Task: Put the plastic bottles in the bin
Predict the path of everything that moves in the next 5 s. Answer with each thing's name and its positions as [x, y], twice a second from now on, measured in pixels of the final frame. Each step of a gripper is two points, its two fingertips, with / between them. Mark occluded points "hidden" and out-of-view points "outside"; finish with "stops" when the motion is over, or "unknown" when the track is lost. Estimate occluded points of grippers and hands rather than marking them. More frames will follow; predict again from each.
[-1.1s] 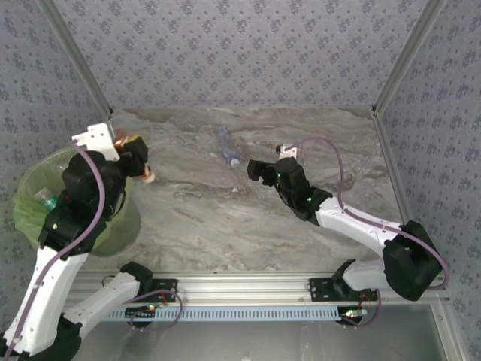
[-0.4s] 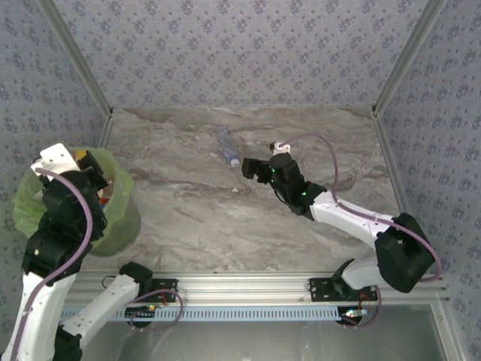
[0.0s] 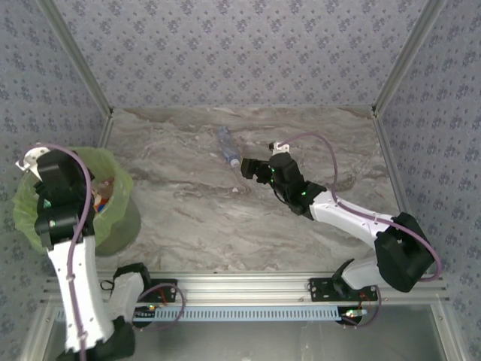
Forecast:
clear bottle with orange label: [70, 183] [81, 185] stops
clear bottle with blue label and white cap: [228, 146] [228, 146] [228, 146] [228, 146] [228, 146] [229, 146] [230, 145] [226, 135] [213, 132] [175, 132] [121, 139]
robot's left gripper: [46, 179]/[63, 164] [66, 171]/[89, 145] [158, 135]/[188, 127] [194, 135]/[222, 128] [212, 135]/[236, 128] [218, 147]/[237, 140] [224, 146]/[236, 144] [223, 135]/[234, 133] [207, 128]/[219, 128] [168, 126]/[181, 125] [110, 139]/[125, 135]
robot's right gripper: [247, 158]/[271, 160] [247, 160]/[272, 162] [257, 161]/[282, 163] [287, 162]/[313, 169] [288, 169]/[313, 175] [292, 169]/[317, 175] [292, 170]/[317, 176] [291, 169]/[316, 174] [283, 164]/[307, 168] [260, 173]/[284, 167] [237, 181]/[258, 165]

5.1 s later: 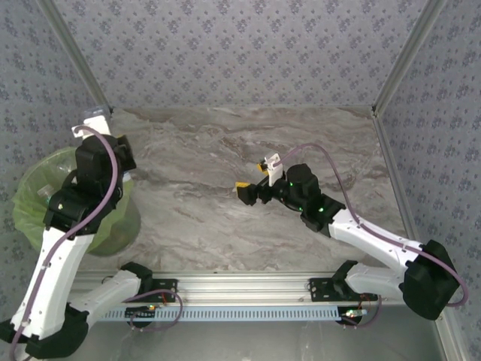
clear bottle with orange label: [80, 187] [80, 187] [80, 187] [80, 187] [80, 187] [79, 188] [75, 189] [66, 193] stops
clear bottle with blue label and white cap: [109, 141] [48, 170] hidden hidden [59, 201] [62, 203] [57, 206] [48, 211] stops
bin with green liner: [76, 202] [76, 202] [76, 202] [76, 202] [76, 202] [75, 203] [70, 205] [62, 209] stops
robot's left gripper: [96, 143]/[112, 138] [37, 182]/[50, 171] [34, 202]/[47, 186] [36, 204]/[58, 172] [90, 160]/[113, 138] [148, 143]/[179, 138] [122, 174]/[150, 165] [128, 176]/[154, 170] [135, 178]/[161, 174] [130, 177]/[155, 171] [130, 177]/[155, 171]
robot's right gripper: [237, 181]/[257, 165] [236, 181]/[257, 164] [236, 181]/[256, 164] [235, 182]/[255, 166] [246, 171]/[269, 157] [299, 155]/[328, 155] [335, 162]/[361, 172] [336, 168]/[362, 179] [330, 174]/[357, 180] [329, 172]/[356, 176] [327, 166]/[353, 169]

